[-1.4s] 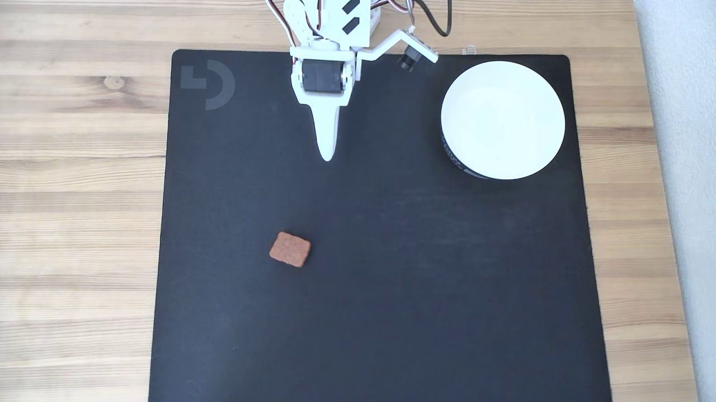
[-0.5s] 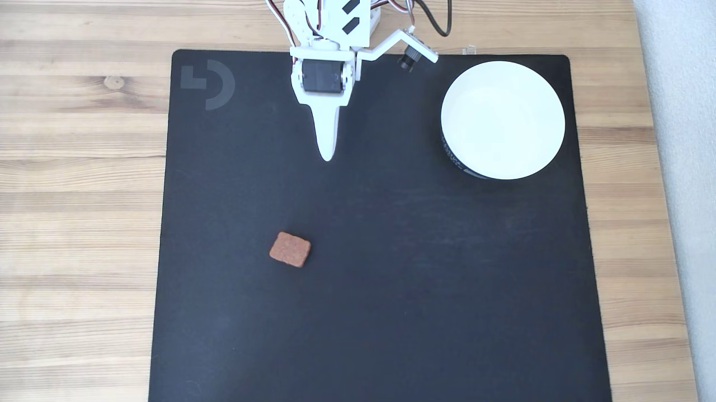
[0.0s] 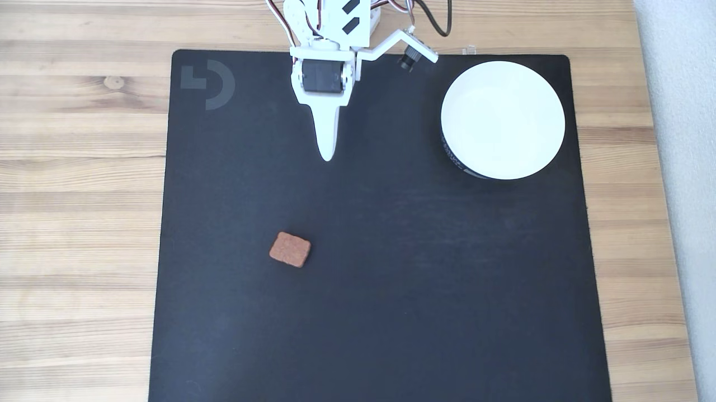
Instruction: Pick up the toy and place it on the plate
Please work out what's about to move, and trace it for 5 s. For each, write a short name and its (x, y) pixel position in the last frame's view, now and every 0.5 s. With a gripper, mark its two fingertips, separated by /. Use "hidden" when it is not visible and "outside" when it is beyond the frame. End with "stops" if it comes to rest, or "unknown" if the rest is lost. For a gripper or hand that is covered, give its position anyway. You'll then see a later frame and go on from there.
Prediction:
gripper: (327, 160)/(327, 160) (327, 160)/(327, 160) (327, 160)/(327, 160) (327, 160)/(327, 160) (327, 160)/(327, 160) (327, 160)/(327, 160) (327, 160)/(327, 160) (327, 159)/(327, 159) (317, 153)/(317, 154) (296, 195)/(296, 195) (268, 224)/(268, 225)

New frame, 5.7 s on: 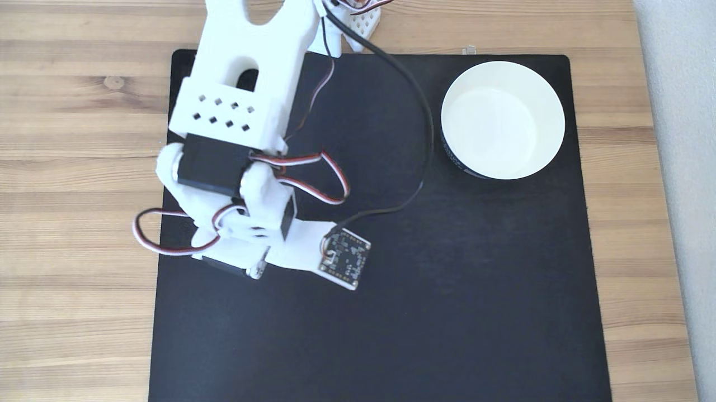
brown toy block: hidden hidden hidden (290, 249) (290, 249) (290, 249) hidden hidden hidden (500, 210) (501, 129)
gripper: (263, 256)/(263, 256) (277, 255)/(277, 255) (289, 250)/(286, 255) (293, 232)/(272, 272) (295, 221)/(274, 260) (293, 221)/(272, 260) (299, 226)/(281, 262) (296, 237)/(291, 245) (350, 287)/(345, 299) (509, 201)/(507, 209) (510, 124)/(510, 129)

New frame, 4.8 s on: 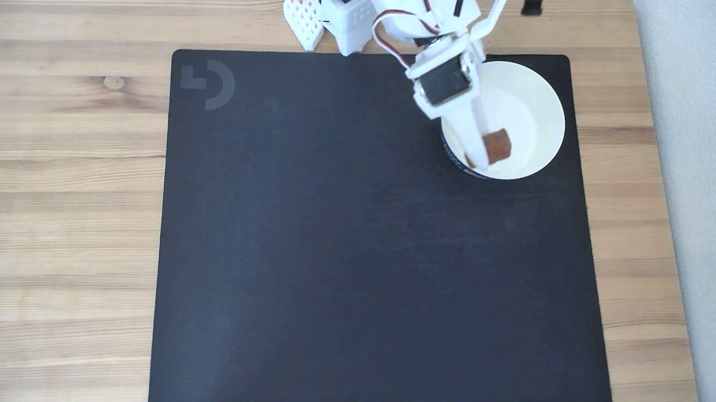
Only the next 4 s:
brown toy block: (489, 148) (519, 100) (512, 100) (502, 133) (498, 146) stops
gripper: (496, 149)/(494, 155) (521, 100)/(522, 106) (516, 99)/(517, 112) (511, 111)/(509, 123) (414, 158)/(414, 158) (311, 168)/(311, 168) (305, 160)/(305, 160) stops

